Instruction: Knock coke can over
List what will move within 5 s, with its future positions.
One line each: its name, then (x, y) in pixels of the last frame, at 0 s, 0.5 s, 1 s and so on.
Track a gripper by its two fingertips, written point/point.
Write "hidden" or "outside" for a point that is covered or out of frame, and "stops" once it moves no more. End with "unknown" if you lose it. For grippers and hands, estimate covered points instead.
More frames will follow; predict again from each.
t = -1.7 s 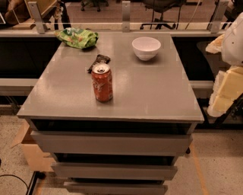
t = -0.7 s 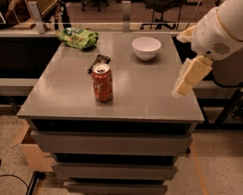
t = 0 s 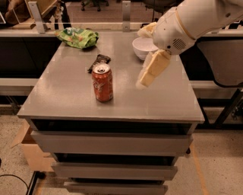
red coke can: (102, 83) (102, 83) (102, 83) (102, 83) (102, 83) (102, 83) (102, 84) (101, 86) (105, 83) (112, 80) (119, 77)
robot gripper: (140, 86)/(139, 33) (126, 89)/(125, 39) (112, 91)/(112, 44) (102, 96)/(105, 49) (98, 99)/(104, 53) (98, 101)/(105, 57) (96, 97)/(104, 64) (94, 91)/(103, 69) (98, 89)/(107, 68) (105, 86)/(113, 65) (113, 84)/(119, 64)

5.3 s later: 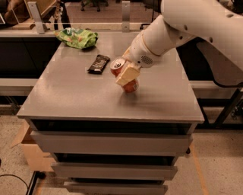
red coke can: (125, 75) (126, 74) (122, 75) (118, 78) (114, 82) (112, 85) (110, 87) (110, 87) (110, 87) (109, 87) (108, 89)
robot gripper: (118, 83)/(123, 62) (120, 83)/(123, 63) (118, 85)/(121, 65) (115, 89)/(117, 68) (111, 93)/(114, 72) (109, 98)/(112, 75) (107, 99)/(109, 77) (107, 99)/(110, 77) (107, 99)/(109, 77) (108, 100)/(109, 73) (110, 106)/(109, 65)

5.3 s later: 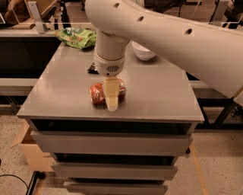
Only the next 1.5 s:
robot gripper: (112, 109)/(109, 59) (119, 109)/(115, 58) (131, 107)/(125, 55) (140, 105)/(133, 53)

